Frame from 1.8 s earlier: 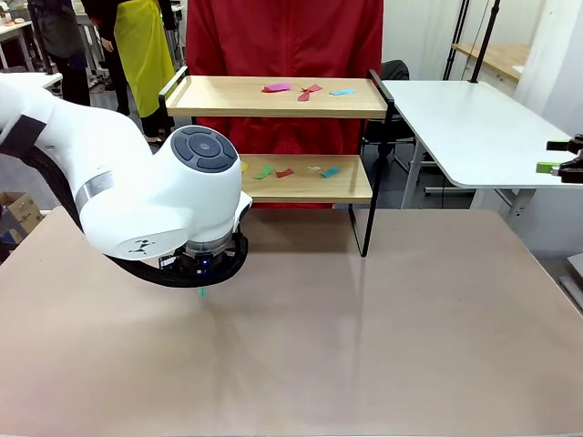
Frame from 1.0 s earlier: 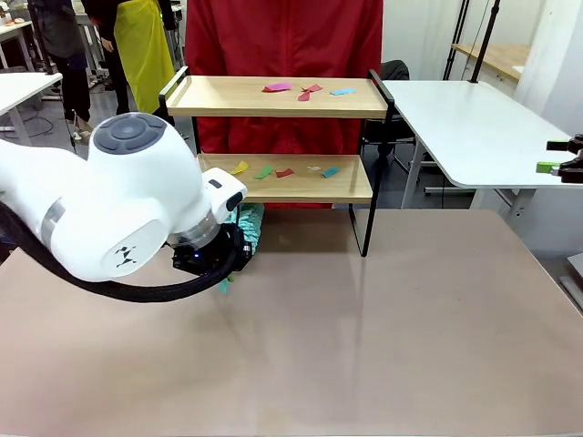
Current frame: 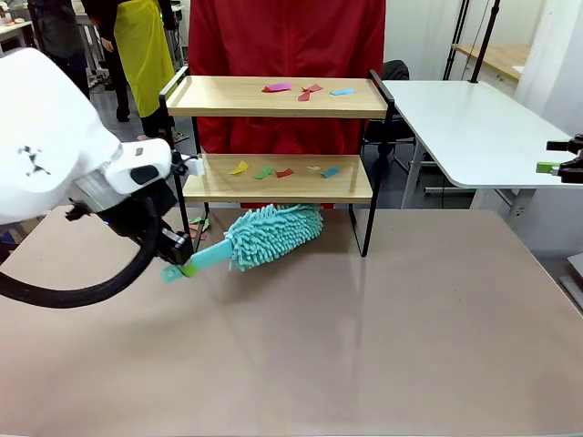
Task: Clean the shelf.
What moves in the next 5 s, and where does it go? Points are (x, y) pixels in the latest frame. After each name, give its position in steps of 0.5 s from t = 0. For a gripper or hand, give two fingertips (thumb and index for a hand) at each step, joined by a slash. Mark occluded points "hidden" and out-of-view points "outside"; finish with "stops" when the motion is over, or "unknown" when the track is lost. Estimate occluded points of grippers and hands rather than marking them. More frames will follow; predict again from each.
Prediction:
turquoise microfiber duster: (256, 240) (240, 240) (204, 225) (160, 221) (133, 238) stops
hand on the left: outside outside outside outside outside outside outside (253, 132)/(245, 133) (260, 74)/(255, 83) (261, 66)/(256, 78) (262, 68)/(257, 79)
robot's left gripper: (193, 272)/(188, 270) (164, 275)/(162, 273) (92, 237)/(92, 234) (28, 193)/(29, 188) (2, 186)/(5, 181) stops

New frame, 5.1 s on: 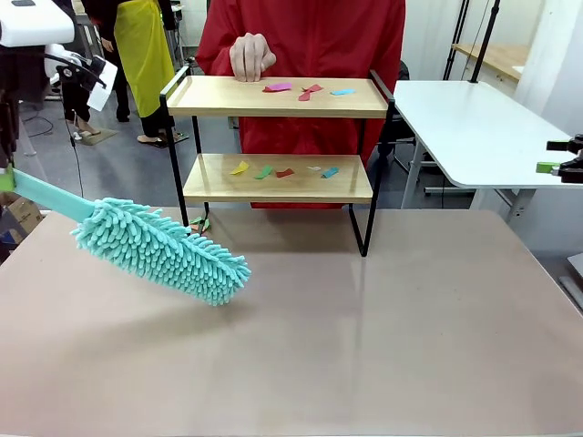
turquoise microfiber duster: (135, 239) (146, 229) (188, 178) (251, 84) (279, 23) (313, 3) (342, 7) (342, 11) (359, 32) (376, 53) (367, 66)
robot's left gripper: (3, 187)/(6, 182) (5, 187)/(8, 182) (53, 158)/(55, 153) (107, 93)/(107, 90) outside outside outside (339, 13)/(327, 12) (379, 44)/(368, 44) (400, 73)/(389, 73) (398, 109)/(389, 109)

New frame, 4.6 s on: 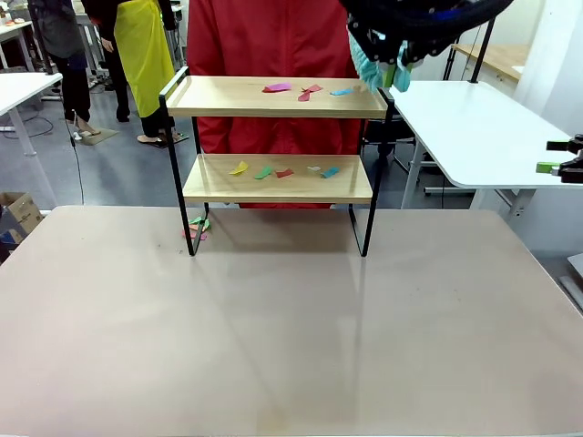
turquoise microfiber duster: (379, 57) (364, 68) (350, 79) (335, 89) (282, 88) (229, 86) (176, 85) (174, 66) (171, 48) (173, 28) (191, 10)
pink paper scrap: (279, 86) (279, 86) (279, 86) (279, 86) (240, 104) (201, 121) (162, 138) (156, 187) (149, 235) (144, 273) (144, 273)
blue paper scrap: (342, 92) (329, 91) (317, 91) (305, 90) hidden hidden hidden hidden hidden (151, 257) (151, 257)
red paper scrap: (304, 96) (304, 96) (304, 96) (304, 96) hidden hidden hidden hidden hidden (170, 101) (170, 101)
red paper scrap: (312, 88) (306, 88) (300, 88) (294, 88) hidden hidden hidden hidden hidden (162, 235) (162, 235)
red paper scrap: (271, 89) (271, 89) (271, 89) (271, 89) hidden hidden hidden hidden hidden (163, 247) (163, 247)
robot's left gripper: (400, 79)/(390, 80) (398, 117)/(389, 117) (398, 125)/(389, 126) (346, 119)/(338, 119) (293, 111)/(284, 110) (238, 114)/(229, 113) (177, 111)/(167, 110) (150, 78)/(139, 77) (158, 72)/(148, 72) (183, 38)/(173, 40) (186, 26)/(176, 29)

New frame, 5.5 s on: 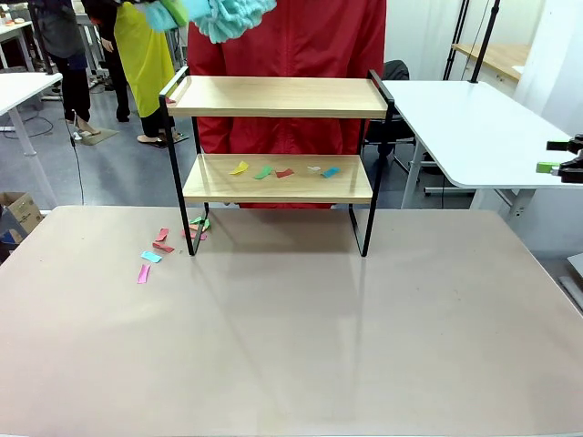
turquoise microfiber duster: (215, 7) (235, 40) (236, 86) (207, 155) (167, 213) (118, 264) stops
hand on the right: outside outside outside outside outside outside outside outside (295, 136)/(298, 144) (277, 138)/(279, 149) (271, 146)/(273, 157)
robot's left gripper: (179, 19)/(170, 22) (138, 43)/(132, 45) (110, 75)/(106, 75) (81, 117)/(79, 114) outside outside stops

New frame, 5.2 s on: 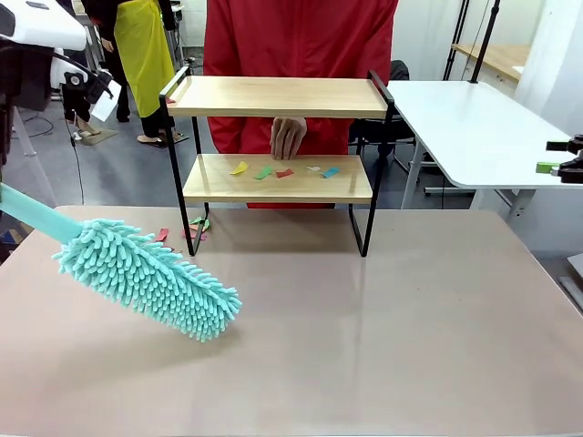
turquoise microfiber duster: (120, 265) (120, 265) (135, 260) (207, 234) (263, 197) (301, 174) (317, 166) (328, 161) (338, 159) (340, 167) (339, 172)
hand on the right: (271, 146)/(273, 157) (272, 146)/(274, 157) (277, 144)/(279, 155) (302, 137)/(304, 145) outside outside outside outside outside outside outside
robot's left gripper: outside outside (2, 202)/(5, 198) (72, 206)/(74, 202) (161, 202)/(157, 199) (234, 197)/(226, 196) (279, 183)/(271, 181) (308, 181)/(300, 180) (336, 184)/(329, 183) (339, 198)/(332, 197) (338, 198)/(331, 197)

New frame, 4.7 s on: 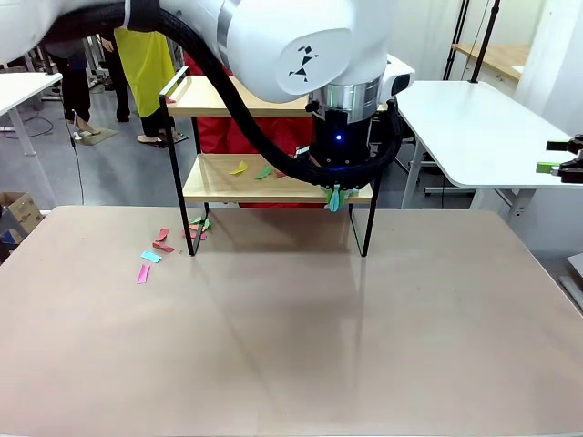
turquoise microfiber duster: (340, 170) (338, 173) (324, 177) (290, 180) (255, 183) (219, 184) (201, 180) (204, 173) (214, 168) (229, 161) (233, 160)
yellow paper scrap: (240, 168) (240, 168) (240, 168) hidden hidden hidden hidden (195, 218) stops
green paper scrap: (263, 172) (263, 172) hidden hidden hidden hidden hidden (205, 222) stops
red paper scrap: (284, 173) (284, 173) hidden hidden hidden hidden hidden (209, 233) stops
robot's left gripper: (341, 200)/(333, 199) (340, 200)/(332, 199) (333, 212)/(326, 211) (298, 216)/(290, 216) (258, 222)/(251, 222) (219, 227)/(212, 227) (183, 221)/(175, 221) (192, 213)/(184, 212) (211, 201)/(203, 201) (215, 192)/(208, 191) (197, 195)/(190, 194)

